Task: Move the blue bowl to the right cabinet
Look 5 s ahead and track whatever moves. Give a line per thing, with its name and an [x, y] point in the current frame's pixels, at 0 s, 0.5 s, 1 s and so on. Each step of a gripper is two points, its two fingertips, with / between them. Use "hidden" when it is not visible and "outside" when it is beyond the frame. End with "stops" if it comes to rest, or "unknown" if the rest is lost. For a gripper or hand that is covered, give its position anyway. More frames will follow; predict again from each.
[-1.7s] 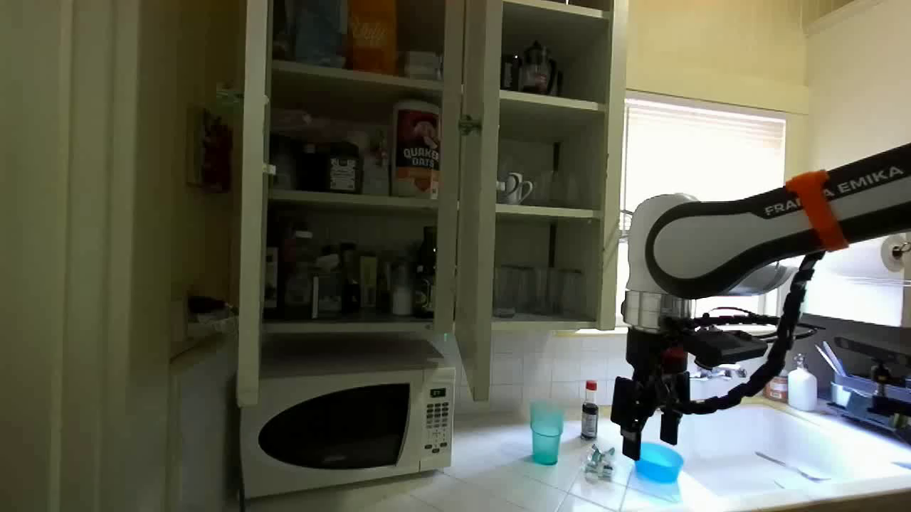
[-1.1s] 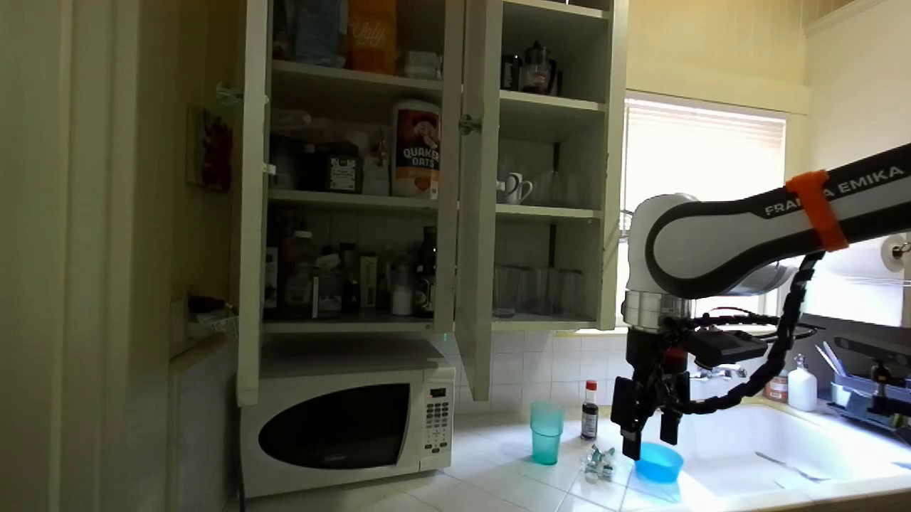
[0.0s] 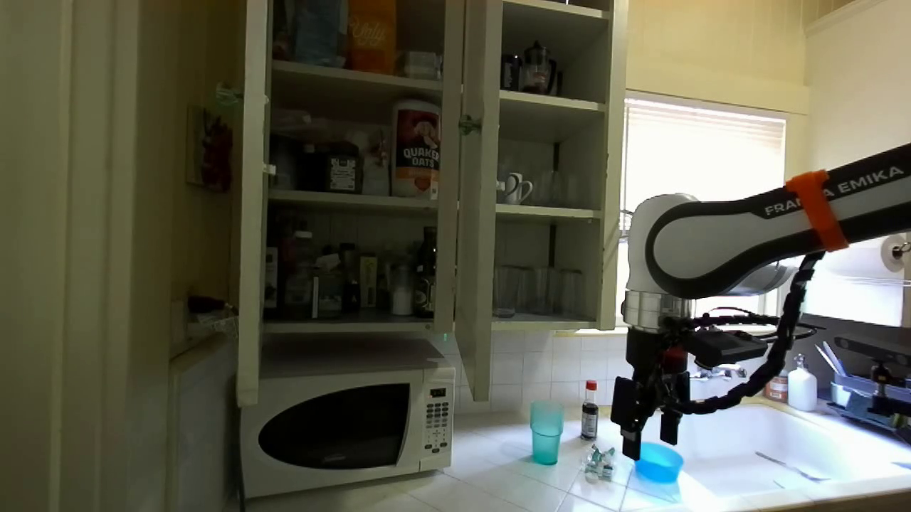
gripper: [667, 442]/[633, 457] [667, 442]/[633, 457] [667, 442]/[633, 457] [667, 442]/[633, 457] [667, 442]/[633, 457] [667, 441]/[633, 455] [691, 423]/[658, 432] [751, 404]/[732, 418] [749, 401]/[729, 415] [719, 361]/[711, 384] [688, 367]/[684, 382]

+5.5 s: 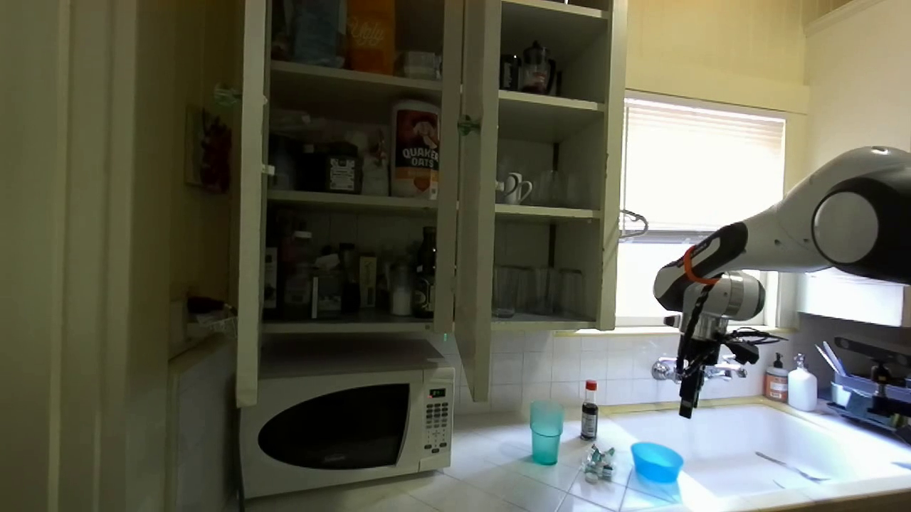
blue bowl: [656, 461] [656, 461] [656, 461] [656, 461] [657, 461] [662, 457] [673, 447] [685, 428] [672, 377] [661, 330] [641, 313]
gripper: [692, 407]/[687, 417] [683, 405]/[677, 416] [670, 421]/[658, 431] [665, 447]/[649, 456] [659, 463]/[648, 469] [652, 464]/[650, 465] [663, 445]/[662, 445] [686, 438]/[686, 439] [676, 386]/[677, 387] [667, 324]/[667, 325] [660, 316]/[660, 317]

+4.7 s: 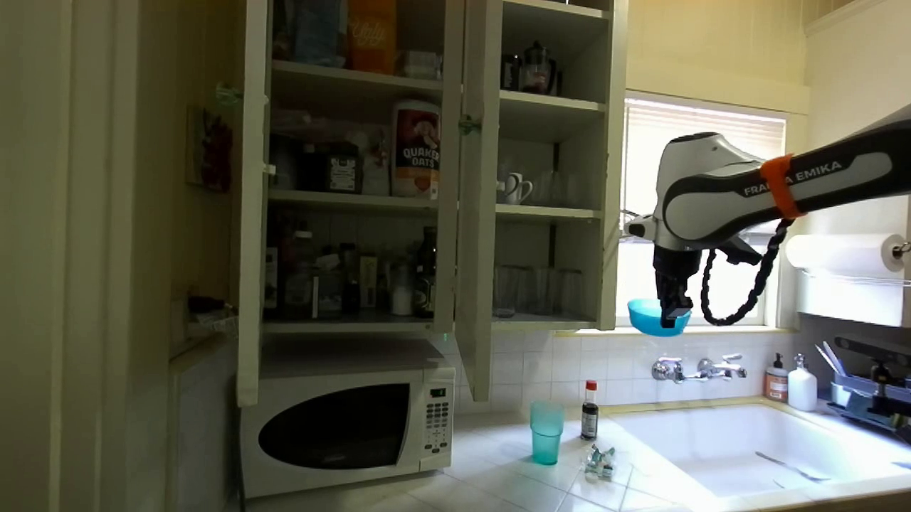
blue bowl: [659, 317] [632, 311] [604, 305] [580, 300] [565, 296] [559, 298] [554, 302] [548, 305] [545, 307] stops
gripper: [667, 325]/[668, 326] [650, 306]/[651, 307] [617, 308]/[617, 308] [590, 304]/[590, 304] [574, 300]/[574, 300] [568, 301]/[569, 302] [558, 307]/[558, 307] [554, 307]/[554, 308] [550, 309]/[550, 310] stops

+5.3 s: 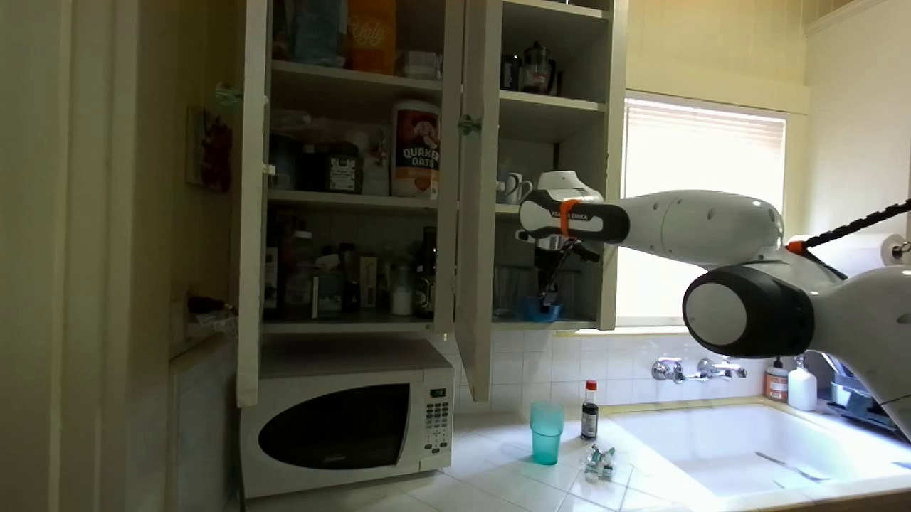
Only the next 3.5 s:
gripper: [546, 312]/[546, 313] [544, 306]/[547, 315] [541, 299]/[550, 314] [537, 287]/[547, 304] [541, 279]/[550, 296] [547, 244]/[559, 264] [562, 242]/[572, 263] [622, 276]/[624, 296]

